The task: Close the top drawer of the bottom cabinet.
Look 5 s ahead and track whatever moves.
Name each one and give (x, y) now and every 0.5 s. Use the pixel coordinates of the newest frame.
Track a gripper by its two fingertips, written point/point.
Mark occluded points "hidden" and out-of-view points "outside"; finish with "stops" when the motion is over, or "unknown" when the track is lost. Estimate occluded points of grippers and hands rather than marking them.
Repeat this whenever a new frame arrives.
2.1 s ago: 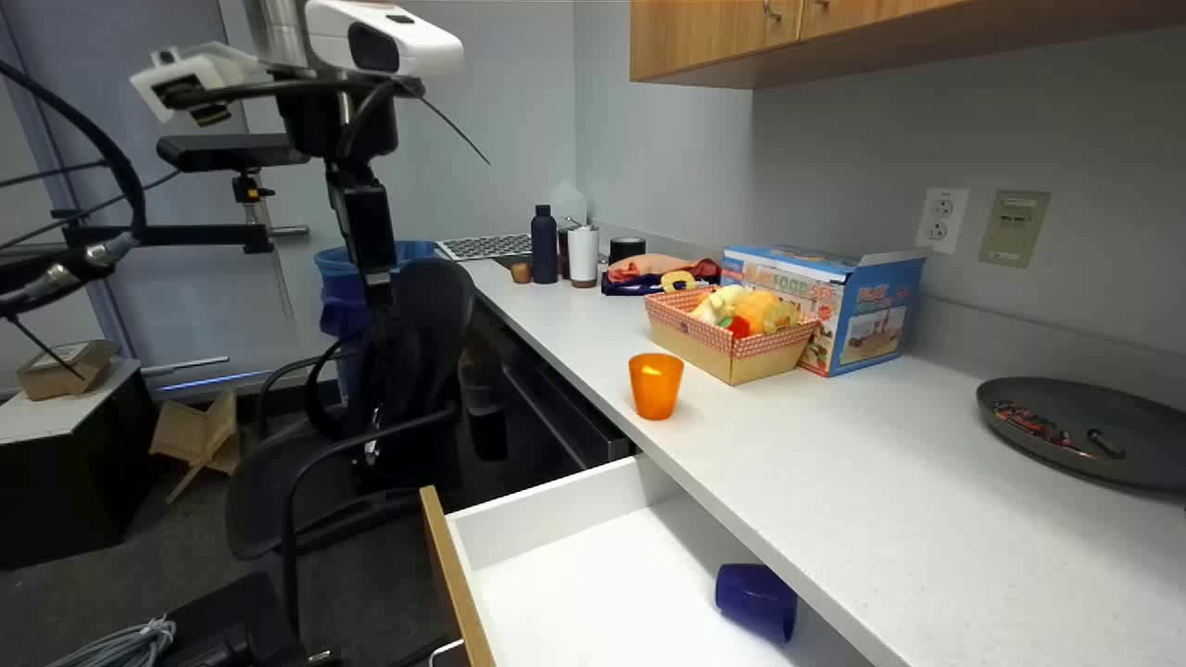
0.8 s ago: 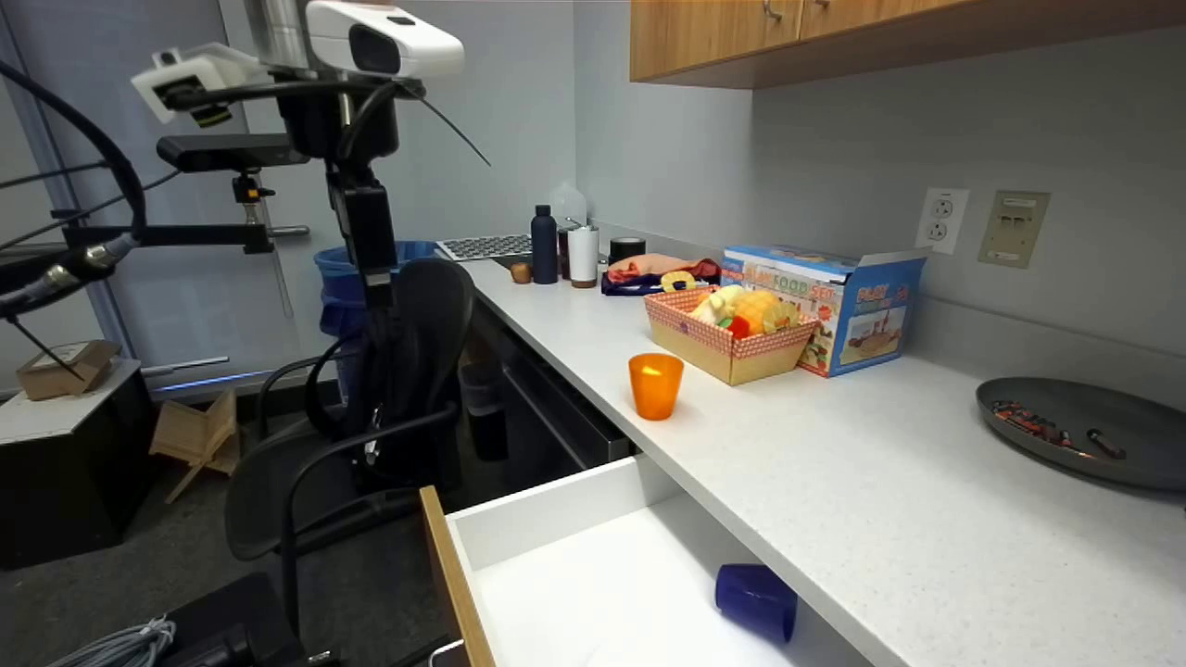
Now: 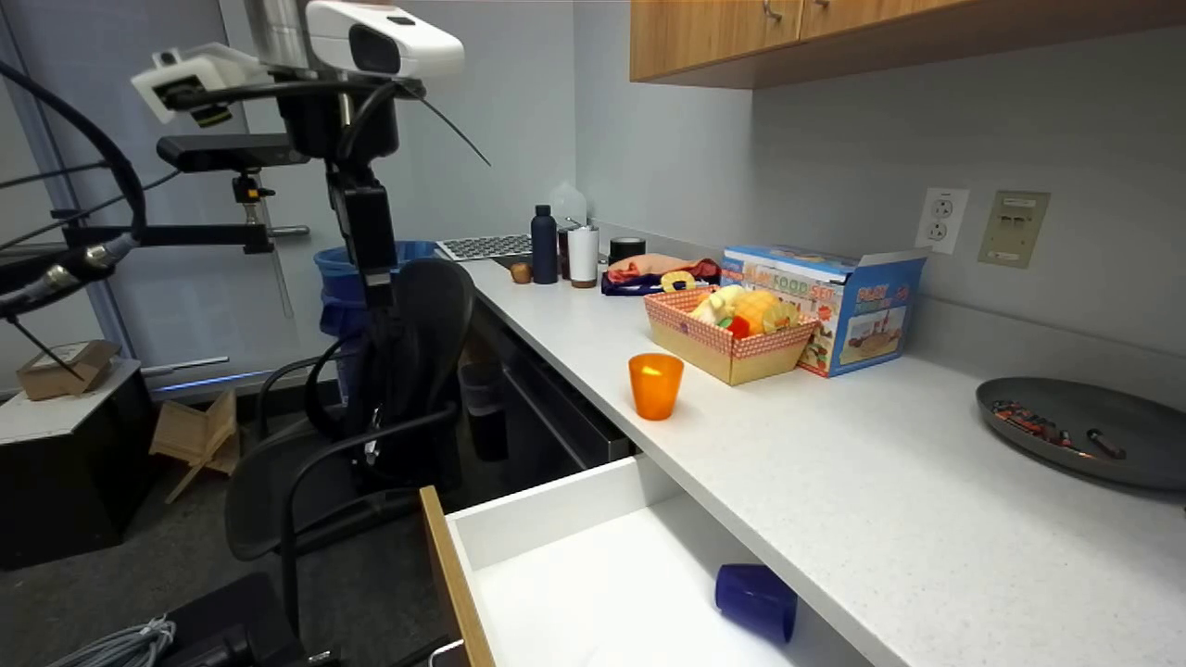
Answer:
wooden drawer with white interior: (626, 597) (626, 597) (626, 597) (626, 597) (626, 597) (626, 597) (626, 597) (626, 597) (631, 595) (662, 593) (687, 593)
dark blue cup: (756, 600) (756, 600) (756, 600) (756, 600) (756, 600) (756, 600) (756, 600) (756, 600) (759, 599) (784, 585) hidden
white plate: (667, 661) (667, 661) (667, 661) (667, 661) (667, 661) (667, 661) (667, 661) (667, 661) (670, 661) (704, 655) (739, 645)
gripper: (384, 305)/(366, 264) (384, 305)/(366, 264) (417, 339)/(393, 303) (459, 452)/(423, 411) (463, 536)/(424, 485) (461, 547)/(423, 495) (458, 590)/(422, 529) (452, 655)/(419, 582) outside/(421, 604) outside/(461, 596) (549, 634)/(513, 570)

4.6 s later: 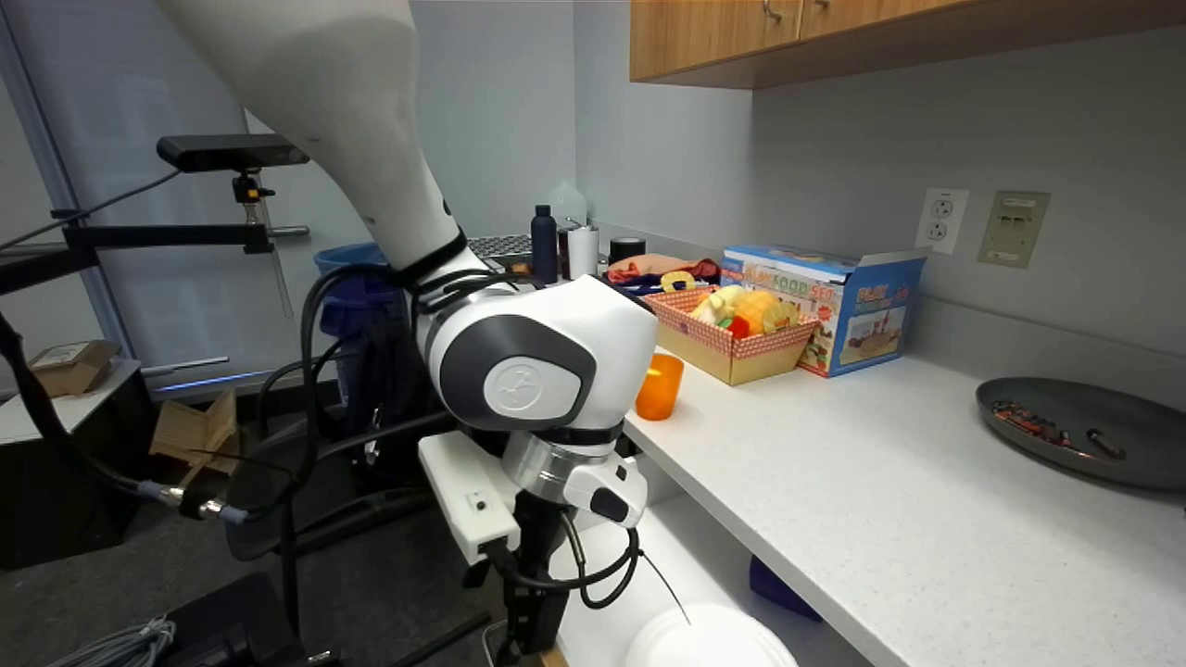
wooden drawer with white interior: (669, 593) (691, 593) (714, 593) (724, 593) (726, 593) (728, 593) (740, 593) (755, 593) stops
white plate: (712, 654) (746, 642) (779, 631) (794, 626) (796, 625) (798, 625) hidden hidden hidden hidden hidden
gripper: (504, 662)/(473, 590) (560, 626)/(522, 565) (603, 582)/(556, 537) (606, 563)/(559, 521) (606, 563)/(560, 522) (621, 580)/(585, 530) (642, 584)/(607, 533) (678, 570)/(641, 522) (717, 554)/(678, 510) (716, 554)/(676, 511) (703, 547)/(665, 507)

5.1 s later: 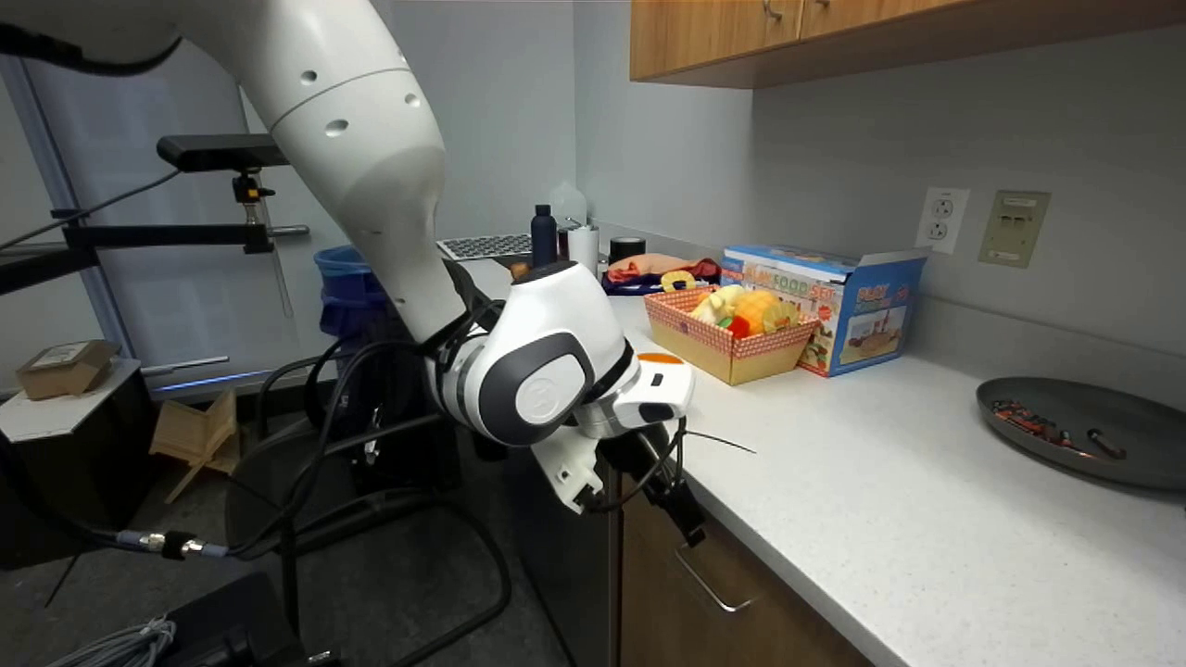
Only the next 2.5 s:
gripper: (695, 539)/(658, 502) (667, 499)/(633, 468) (652, 469)/(621, 438) (639, 467)/(611, 434) stops

